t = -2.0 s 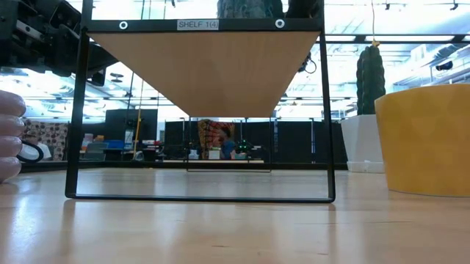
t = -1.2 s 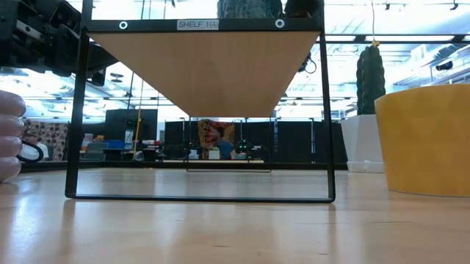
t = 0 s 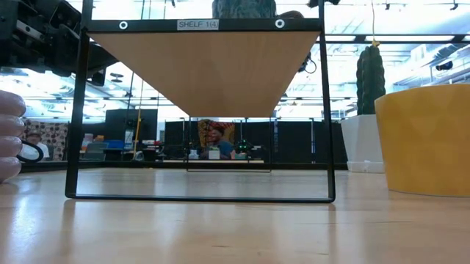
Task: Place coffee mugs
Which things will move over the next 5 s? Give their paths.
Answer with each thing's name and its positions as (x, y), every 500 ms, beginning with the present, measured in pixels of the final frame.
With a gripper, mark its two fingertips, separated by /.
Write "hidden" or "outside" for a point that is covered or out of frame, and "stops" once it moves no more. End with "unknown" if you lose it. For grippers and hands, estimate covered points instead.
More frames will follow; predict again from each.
yellow faceted mug: (440, 140) (440, 140) (440, 140) (440, 140) (435, 140) (420, 139) (402, 127) (377, 63) (352, 20) (344, 5) (300, 0)
robot's right gripper: outside/(310, 8) (412, 18)/(398, 34) outside outside outside outside (467, 146)/(460, 148) (425, 69)/(420, 71) (402, 24)/(397, 29) outside/(399, 7) outside

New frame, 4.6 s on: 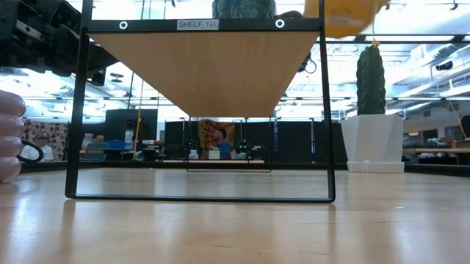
yellow faceted mug: (342, 2) (289, 0) (277, 0) (269, 1) (263, 4) stops
robot's right gripper: outside/(397, 1) outside/(344, 2) (332, 14)/(328, 21) (322, 10)/(318, 19) outside/(316, 15) outside/(314, 14) outside/(337, 23) (354, 16)/(345, 34) (338, 26)/(332, 45) (342, 8)/(333, 27) (341, 1)/(334, 15)

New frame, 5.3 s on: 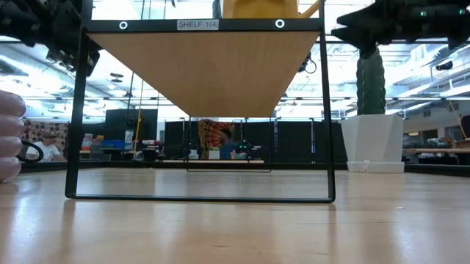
light blue faceted mug: hidden hidden hidden hidden hidden hidden hidden (0, 129) (0, 116) (7, 95) (33, 79)
robot's left gripper: (114, 43)/(113, 42) (103, 42)/(102, 40) (78, 31)/(78, 31) outside outside outside outside outside outside outside outside
robot's right gripper: (336, 21)/(330, 32) (338, 40)/(334, 49) (349, 42)/(345, 49) (347, 51)/(348, 59) (349, 43)/(349, 53) stops

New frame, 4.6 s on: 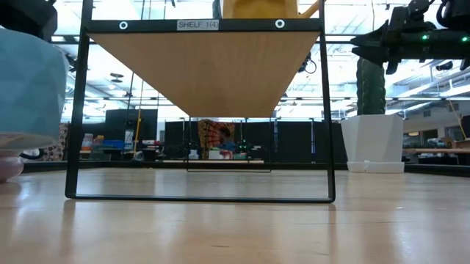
light blue faceted mug: (9, 90) (39, 76) (67, 59) (100, 35) (137, 20) (155, 23) (164, 27) (168, 33) (174, 38) (182, 41) (187, 43)
robot's left gripper: outside outside (6, 79)/(3, 74) (65, 35)/(63, 32) (115, 44)/(112, 41) (134, 58)/(132, 56) (138, 60)/(136, 58) (141, 63)/(138, 62) (148, 61)/(144, 59) (148, 61)/(142, 56) (153, 37)/(147, 31)

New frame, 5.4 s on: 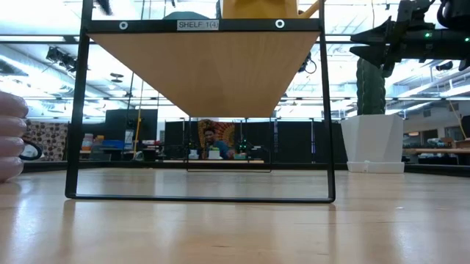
pink ribbed mug: (0, 136) (0, 136) (0, 136) (0, 136) (0, 136) (0, 136) (1, 132) (3, 122) (20, 87) (50, 45) (51, 24)
robot's left gripper: (109, 15)/(102, 4) outside outside outside outside outside outside outside outside (14, 36)/(11, 33) (1, 7)/outside
robot's right gripper: (349, 39)/(349, 50) (350, 38)/(350, 49) (354, 34)/(356, 44) stops

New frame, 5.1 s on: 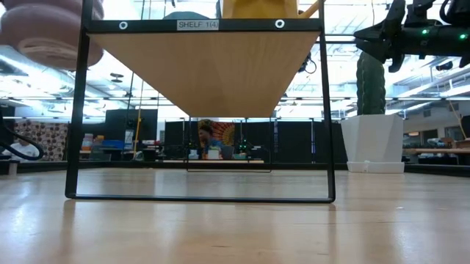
pink ribbed mug: (50, 21) (99, 7) (150, 0) (160, 0) (169, 0) (173, 0) stops
robot's left gripper: (4, 8)/outside (61, 0)/outside outside (121, 13)/(116, 9) (131, 13)/(125, 8) (136, 12)/(127, 3) (141, 6)/outside outside outside (126, 25)/(116, 12) (120, 55)/(114, 46)
robot's right gripper: (353, 35)/(355, 45) (353, 35)/(356, 45) (353, 35)/(356, 45) (353, 35)/(356, 45) (353, 35)/(356, 45) (353, 35)/(356, 45) (353, 35)/(356, 45) (354, 33)/(356, 43) (363, 14)/(360, 26) (366, 44)/(369, 53) (363, 68)/(367, 77)

